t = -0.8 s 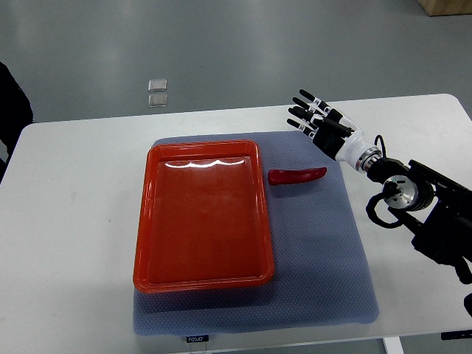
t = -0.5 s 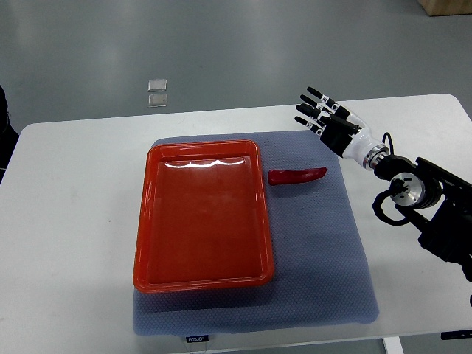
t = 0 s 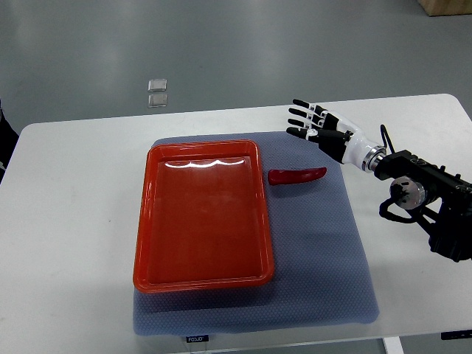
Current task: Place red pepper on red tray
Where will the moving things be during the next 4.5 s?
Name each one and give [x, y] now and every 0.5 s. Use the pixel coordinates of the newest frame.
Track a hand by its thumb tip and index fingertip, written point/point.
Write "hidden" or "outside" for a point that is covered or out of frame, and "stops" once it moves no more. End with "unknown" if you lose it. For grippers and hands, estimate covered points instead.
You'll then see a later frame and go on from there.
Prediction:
red pepper: [296, 176] [296, 176] [296, 176] [296, 176] [287, 170] [264, 155] [239, 164] [213, 208] [218, 210] [222, 211]
white and black robot hand: [309, 138]/[287, 131] [284, 154]/[280, 121] [291, 166]/[282, 139] [299, 177]/[284, 157] [294, 178]/[276, 162] [272, 163]/[254, 148] [248, 169]/[227, 154] [222, 206]/[194, 191] [260, 162]/[235, 156] [295, 123]/[273, 126]

